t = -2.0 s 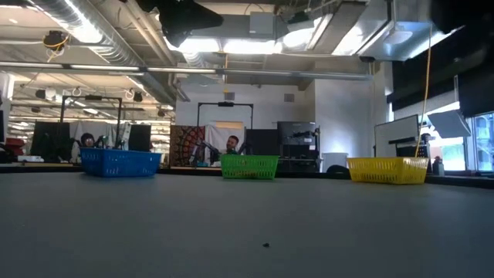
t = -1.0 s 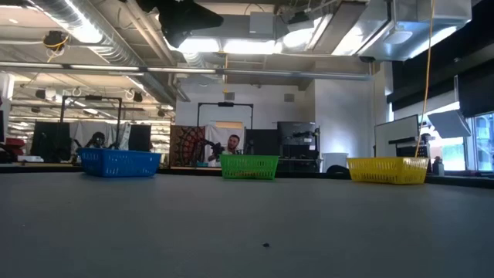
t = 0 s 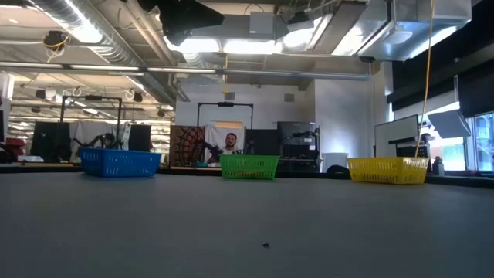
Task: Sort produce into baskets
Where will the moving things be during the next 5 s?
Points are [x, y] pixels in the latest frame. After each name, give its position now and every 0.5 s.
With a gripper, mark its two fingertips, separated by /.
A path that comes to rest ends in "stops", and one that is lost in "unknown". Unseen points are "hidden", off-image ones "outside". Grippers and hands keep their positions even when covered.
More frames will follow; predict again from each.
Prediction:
green round fruit: hidden [462, 99] [319, 76] [280, 49] [265, 26] [250, 19] [229, 28] [185, 41] [134, 61] [131, 90] [130, 102]
robot's left gripper: [222, 19]/outside [225, 20]/outside [231, 13]/outside [248, 24]/outside [264, 41]/[261, 9] [265, 26]/[263, 15] [260, 26]/[258, 17] [202, 51]/[201, 47] [141, 91]/[144, 93] [121, 124]/[125, 127] [126, 122]/[134, 126]
robot's right gripper: outside [463, 130]/[461, 130] [314, 98]/[313, 98] [275, 73]/[276, 74] [256, 46]/[257, 47] [251, 38]/[252, 39] [251, 35]/[257, 46] [294, 56]/[297, 68] [294, 59]/[297, 70] stops

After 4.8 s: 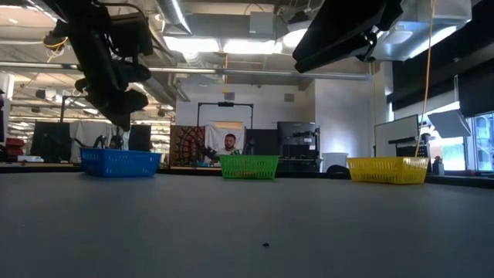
robot's left gripper: [118, 124]/[127, 129] [155, 100]/[157, 101] [164, 48]/[164, 48] [159, 45]/[158, 45] [154, 26]/[153, 25] [121, 14]/[119, 13] [103, 28]/[101, 27] [111, 48]/[111, 48] [115, 58]/[114, 58] stops
robot's right gripper: [296, 62]/[299, 72] [298, 61]/[299, 67] [330, 73]/[330, 74] [361, 85]/[361, 85] [384, 58]/[384, 59] [402, 54]/[401, 55] [415, 56]/[414, 56] stops

